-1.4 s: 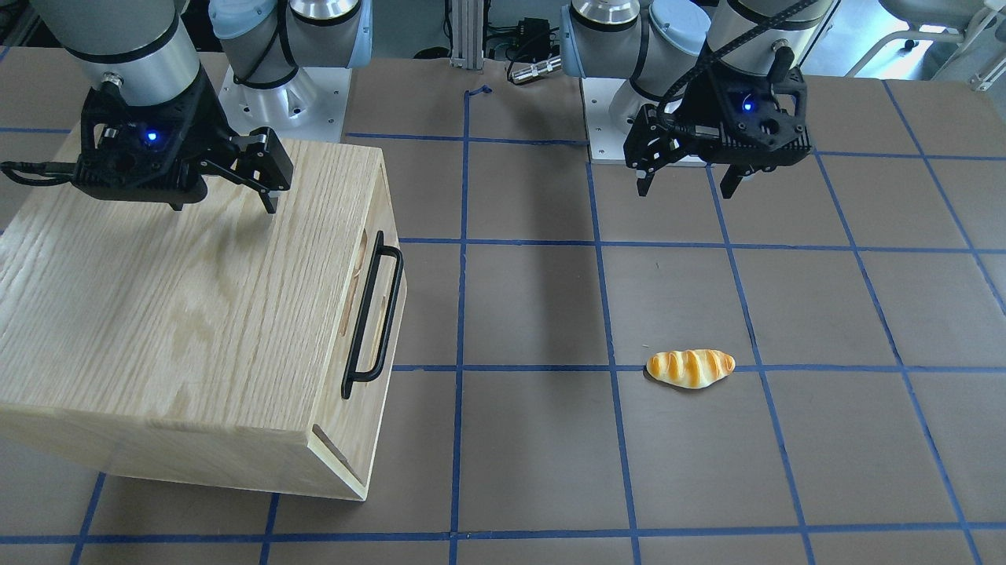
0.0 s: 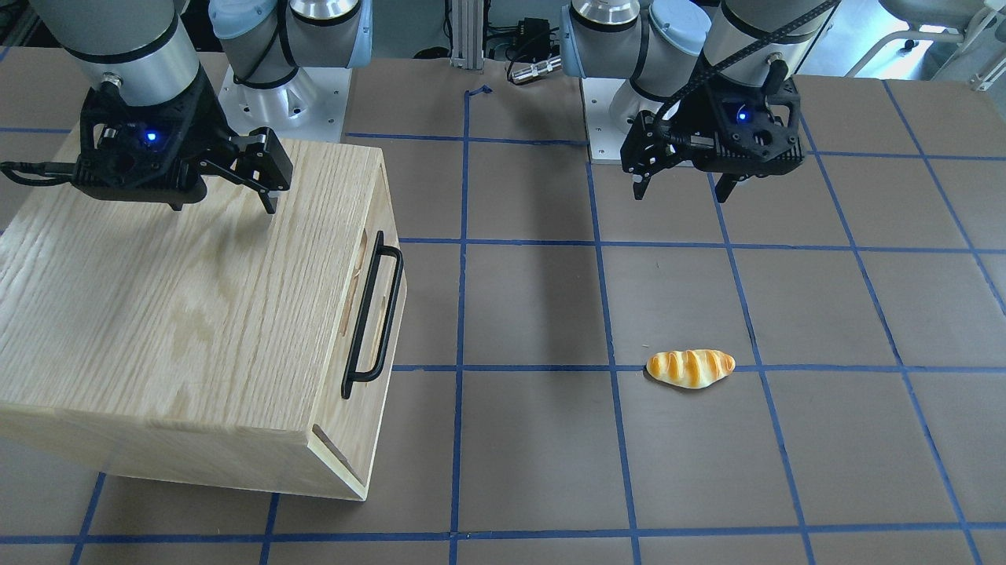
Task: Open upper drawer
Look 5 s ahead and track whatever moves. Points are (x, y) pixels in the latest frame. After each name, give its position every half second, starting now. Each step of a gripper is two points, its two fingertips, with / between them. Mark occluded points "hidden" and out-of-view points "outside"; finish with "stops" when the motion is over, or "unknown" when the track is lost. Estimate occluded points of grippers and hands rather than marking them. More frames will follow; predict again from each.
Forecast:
wooden upper drawer with black handle: (245, 325) (245, 325) (245, 325) (245, 325) (245, 325) (245, 325) (247, 325) (254, 325) (268, 325) (284, 326) (307, 327)
robot's left gripper: (714, 198)/(639, 196) (691, 218)/(618, 212) (605, 275)/(538, 266) (494, 301)/(427, 296) (448, 301)/(381, 297) (446, 309)/(379, 303) (447, 311)/(380, 302) (458, 314)/(390, 305) (468, 313)/(400, 302) (500, 318)/(433, 306) (527, 317)/(461, 304)

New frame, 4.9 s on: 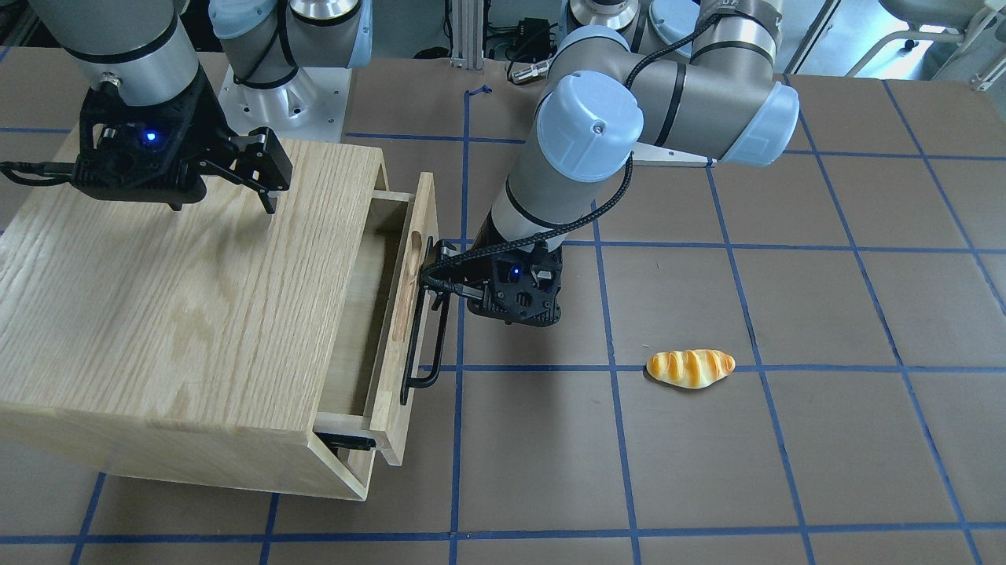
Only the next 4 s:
wooden upper drawer with black handle: (296, 326) (339, 327) (381, 328) (415, 330) stops
robot's left gripper: (514, 317)/(447, 305) (560, 314)/(495, 303) (587, 314)/(522, 305) (616, 313)/(550, 307) (626, 304)/(559, 299) (660, 258)/(591, 255) (736, 202)/(659, 206) (733, 188)/(656, 190) (724, 187)/(648, 188)

